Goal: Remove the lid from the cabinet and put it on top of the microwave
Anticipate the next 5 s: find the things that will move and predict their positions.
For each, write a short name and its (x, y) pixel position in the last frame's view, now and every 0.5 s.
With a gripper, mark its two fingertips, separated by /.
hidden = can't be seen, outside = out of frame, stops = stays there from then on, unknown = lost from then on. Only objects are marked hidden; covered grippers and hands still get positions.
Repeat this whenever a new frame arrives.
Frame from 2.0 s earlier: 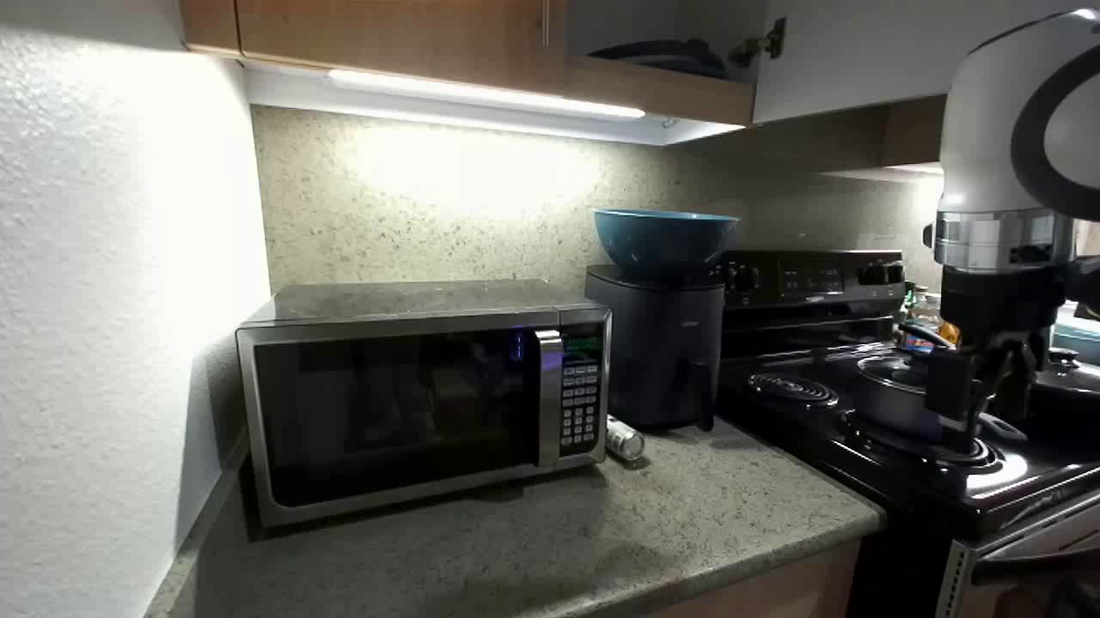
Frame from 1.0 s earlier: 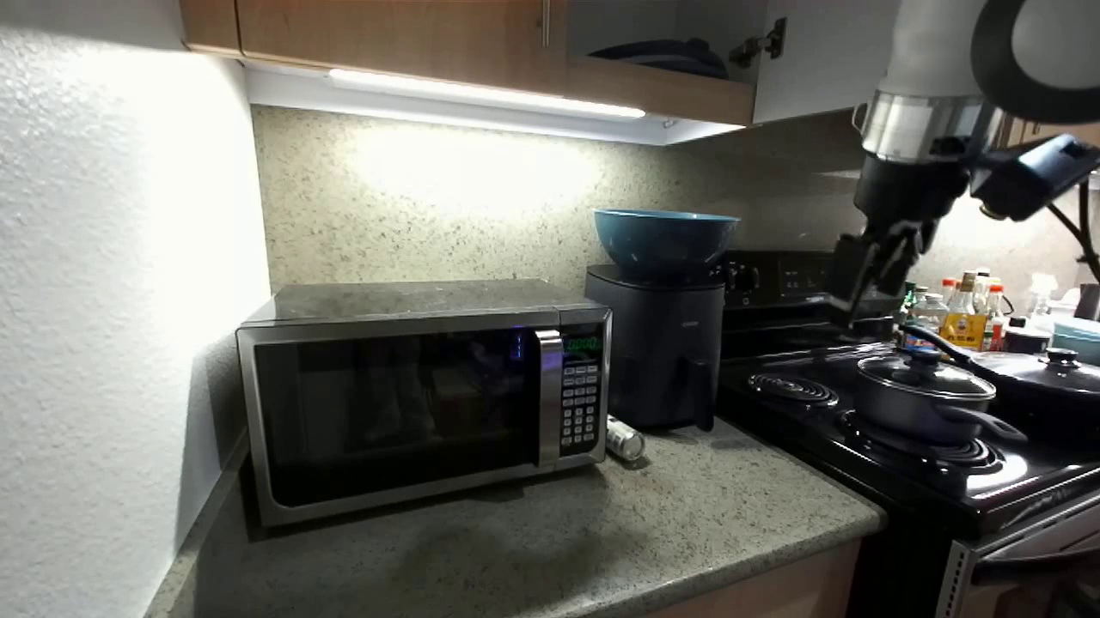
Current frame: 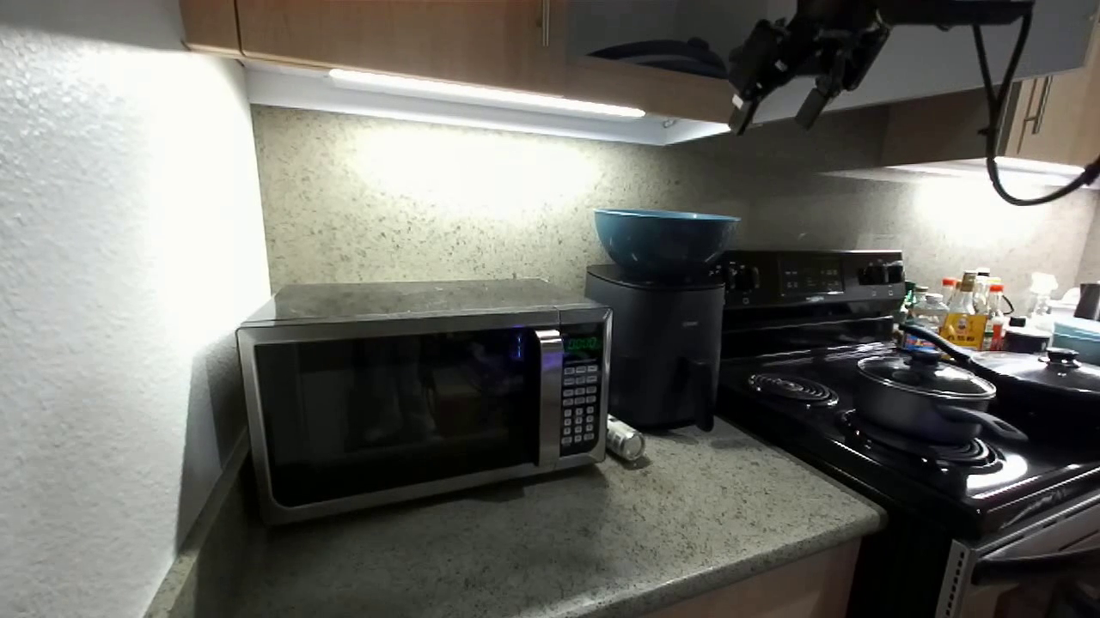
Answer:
gripper: (801, 125)/(738, 130) (782, 70)/(717, 62) (771, 45)/(706, 25) (766, 13)/outside (743, 56)/(687, 24) (733, 58)/(685, 28) (725, 35)/(678, 2) (724, 36)/(676, 3) (724, 36)/(676, 2) (708, 41)/(664, 8) (701, 49)/(662, 16)

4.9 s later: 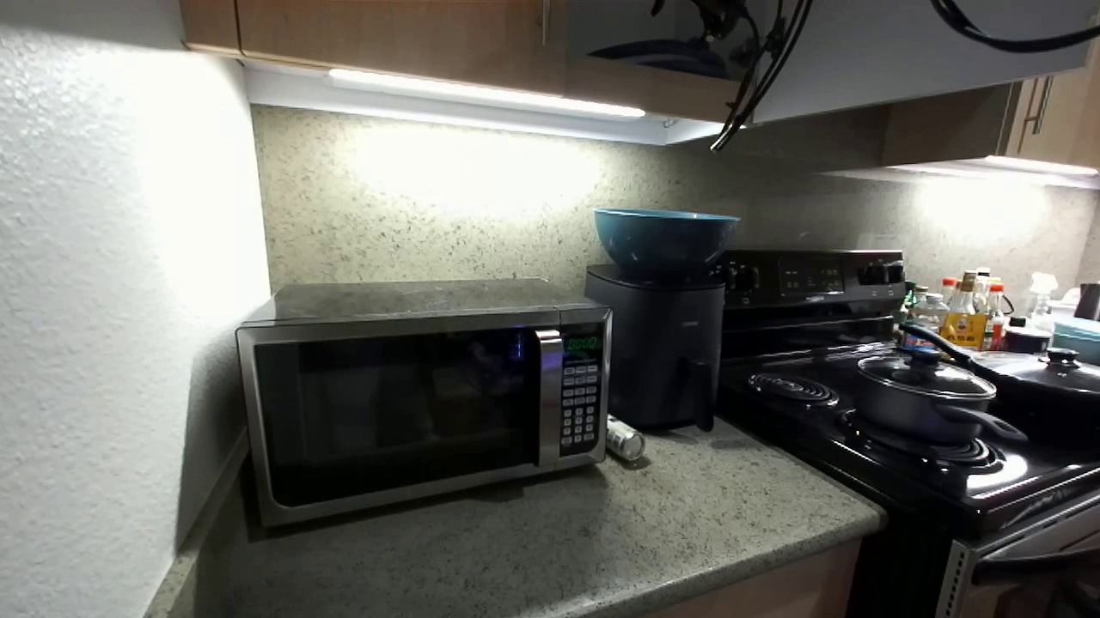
blue-rimmed translucent lid: (658, 57) (658, 56) (658, 55) (657, 51) (653, 42) (651, 36) (664, 25) (682, 17) (698, 14) (714, 11) (730, 8)
gripper: (700, 46)/(661, 12) (698, 63)/(662, 35) (682, 68)/(665, 53) (678, 53)/(673, 49) (674, 36)/(670, 32) (680, 22)/(676, 18) (698, 1)/outside outside outside outside outside

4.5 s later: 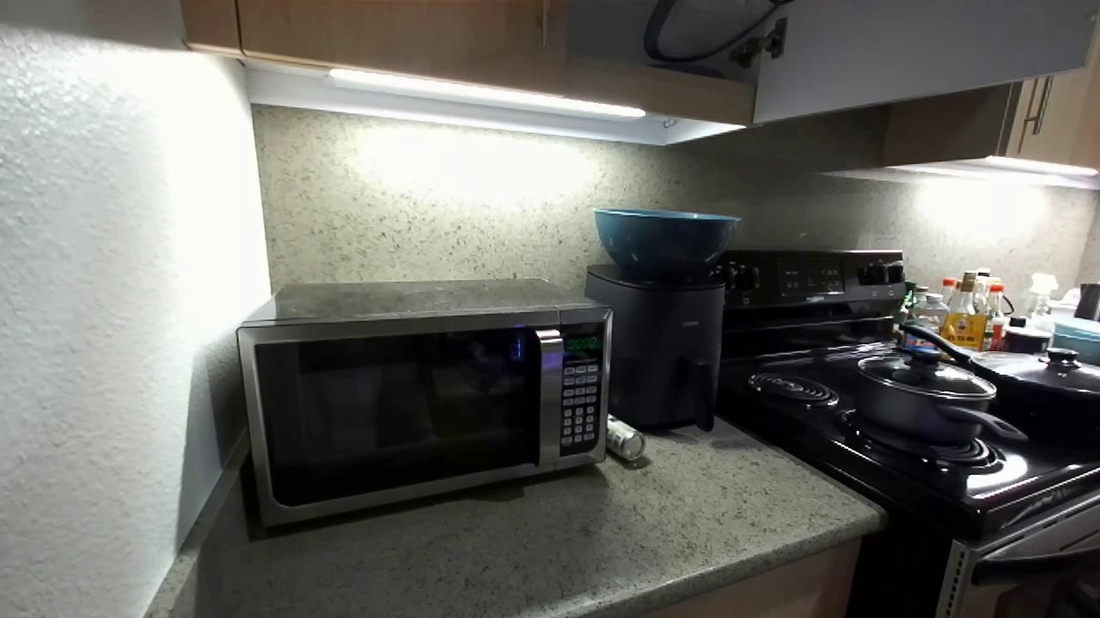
blue-rimmed translucent lid: (715, 10) (731, 8) (747, 6) (761, 5) (750, 31) (738, 57) (728, 78) (714, 102) (665, 139) (566, 159) (524, 146)
gripper: outside outside outside outside outside outside (809, 4)/(804, 4) (790, 29)/(785, 28) (737, 81)/(733, 81) (636, 96)/(631, 95) (601, 86)/(595, 84)

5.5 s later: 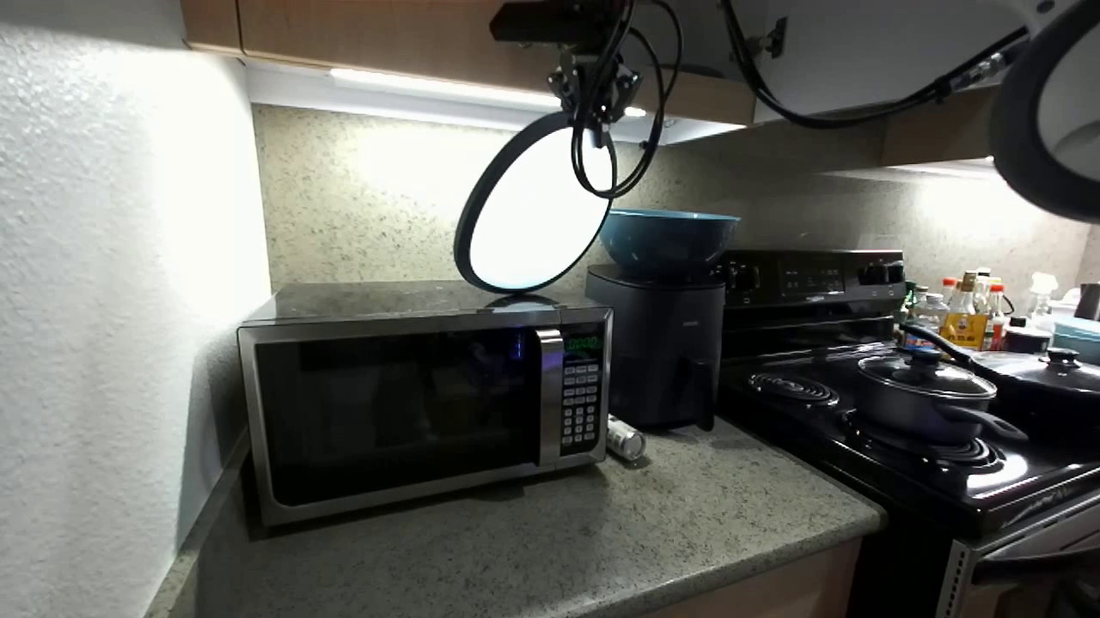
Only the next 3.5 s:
blue-rimmed translucent lid: (536, 203) (554, 211) (543, 229) (503, 268) (497, 279) (501, 285) stops
gripper: (606, 146)/(601, 146) (627, 167)/(622, 166) (621, 196)/(616, 196) (571, 256)/(566, 255) (578, 246)/(567, 245) (633, 224)/(598, 224) stops

